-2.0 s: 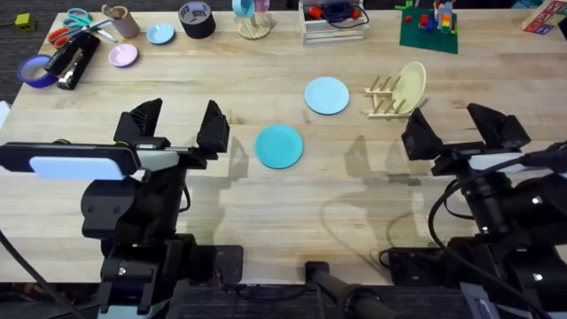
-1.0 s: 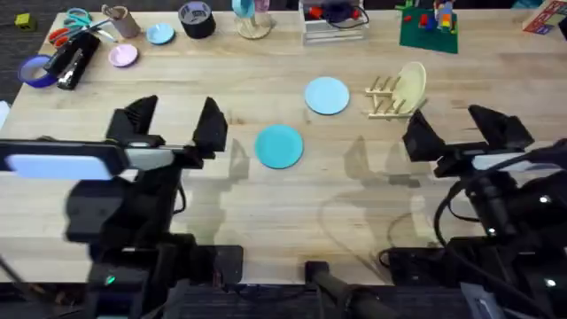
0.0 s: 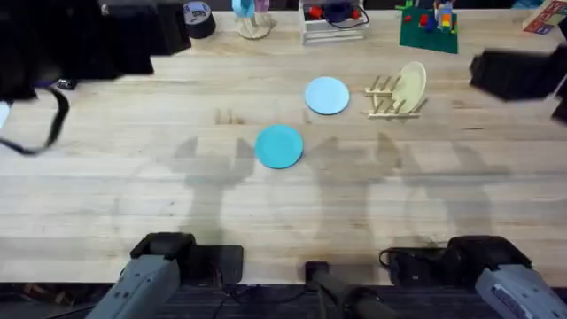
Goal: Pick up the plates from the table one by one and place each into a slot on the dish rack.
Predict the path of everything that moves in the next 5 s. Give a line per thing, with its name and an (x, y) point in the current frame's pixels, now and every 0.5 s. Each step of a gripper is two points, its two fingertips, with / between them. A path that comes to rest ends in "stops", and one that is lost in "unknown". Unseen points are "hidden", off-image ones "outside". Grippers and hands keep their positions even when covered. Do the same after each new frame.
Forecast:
robot's left gripper: (98, 25)/(169, 23) (108, 15)/(175, 10) (147, 11)/(147, 11) (184, 26)/(184, 26) (226, 72)/(226, 72) (253, 118)/(253, 118) (259, 128)/(259, 128) (262, 140)/(262, 140) (271, 142)/(271, 142) stops
robot's right gripper: (482, 59)/(553, 56) (474, 47)/(543, 44) (465, 44)/(530, 42) (465, 44)/(530, 42) (465, 44)/(530, 42) (465, 44)/(530, 42) (465, 44)/(530, 42) (465, 44)/(530, 42) (465, 44)/(530, 42) (437, 50)/(489, 57) (376, 89)/(414, 105)

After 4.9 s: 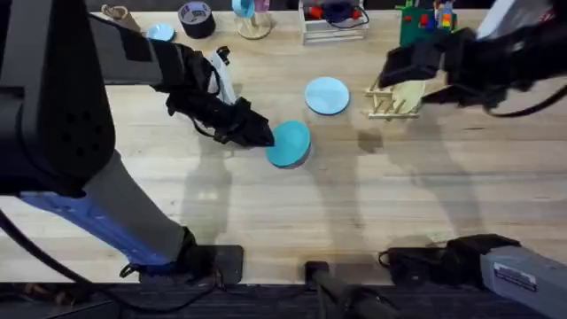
teal plate: (288, 144) (288, 144) (288, 144) (288, 144) (288, 144) (286, 143) (287, 139) (306, 119) (363, 95) (425, 55) (448, 53)
robot's left gripper: (271, 142)/(271, 142) (271, 142)/(271, 142) (271, 142)/(271, 142) (271, 141)/(271, 141) (271, 141)/(271, 141) (271, 141)/(271, 141) (267, 137)/(267, 137) (245, 76)/(245, 76) (216, 63)/(216, 63) (191, 59)/(191, 59) (158, 51)/(213, 65)
robot's right gripper: (385, 83)/(424, 98) (336, 103)/(372, 120) (297, 124)/(331, 136) (283, 133)/(318, 144) (291, 136)/(311, 142) (298, 137)/(298, 137) (295, 137)/(295, 137) (314, 109)/(314, 109) (374, 88)/(374, 88) (439, 45)/(439, 45) (463, 43)/(463, 43)

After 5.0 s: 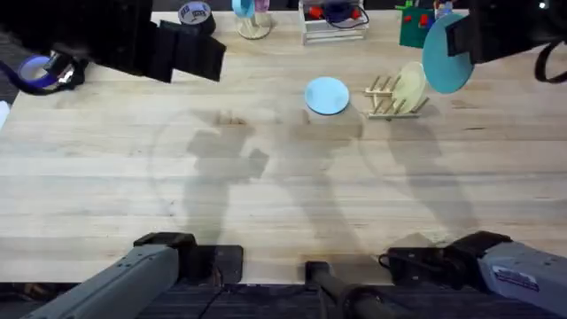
teal plate: (448, 53) (453, 40) (462, 32) (478, 33) (477, 33) (476, 34) (475, 36) (464, 41) (452, 47) (441, 56) (433, 61)
robot's right gripper: (463, 43)/(463, 43) (463, 35)/(463, 35) (495, 11)/(495, 11) (498, 19)/(498, 19) (498, 19)/(498, 19) (498, 20)/(498, 20) (495, 23)/(495, 23) (480, 30)/(480, 30) (466, 37)/(466, 37) (454, 46)/(454, 46) (446, 48)/(446, 48)

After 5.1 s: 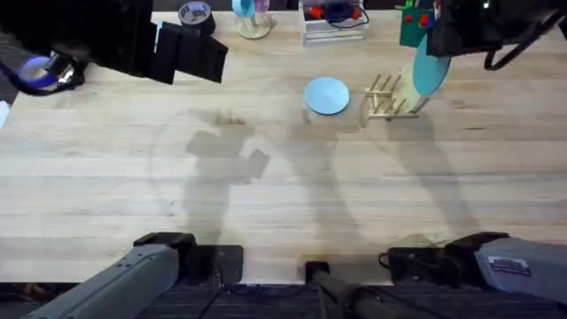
teal plate: (431, 62) (423, 66) (417, 71) (415, 71) (408, 79) (405, 83) (401, 87) (398, 91) (396, 94) (396, 92) (397, 89)
robot's right gripper: (445, 51)/(445, 51) (434, 56)/(434, 56) (427, 60)/(427, 60) (426, 60)/(426, 60) (418, 67)/(418, 67) (415, 71)/(415, 71) (407, 81)/(407, 81) (405, 83)/(405, 83) (405, 83)/(405, 83) (401, 83)/(408, 82) (399, 82)/(409, 82)

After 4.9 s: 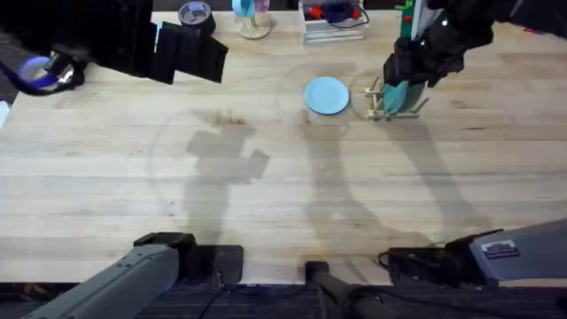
robot's left gripper: (157, 52)/(214, 66) (157, 52)/(214, 66) (157, 52)/(214, 66) (157, 52)/(214, 66) (157, 52)/(214, 66) (157, 52)/(214, 66) (159, 40)/(217, 52) (210, 24)/(210, 24) (243, 44)/(243, 44) (285, 59)/(285, 59) (307, 74)/(307, 74)
robot's right gripper: (399, 82)/(409, 82) (407, 74)/(418, 73) (416, 53)/(438, 52) (398, 44)/(458, 40) (372, 54)/(424, 51) stops

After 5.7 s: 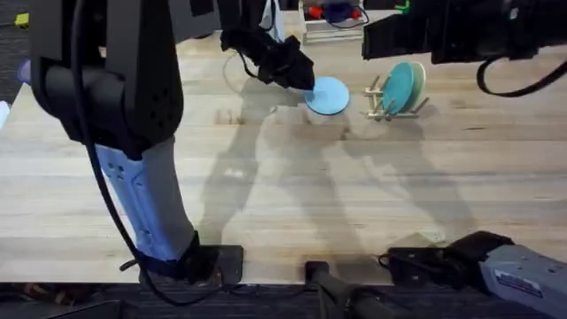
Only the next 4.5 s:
robot's left gripper: (312, 85)/(312, 85) (312, 89)/(312, 89) (313, 96)/(313, 96) stops
robot's right gripper: (370, 50)/(422, 47) (370, 50)/(422, 47) (370, 50)/(422, 47) (370, 55)/(421, 53) (338, 64)/(379, 63) (333, 65)/(362, 72) (330, 67)/(358, 73) (325, 73)/(352, 78) (320, 72)/(346, 76) (320, 72)/(346, 76)

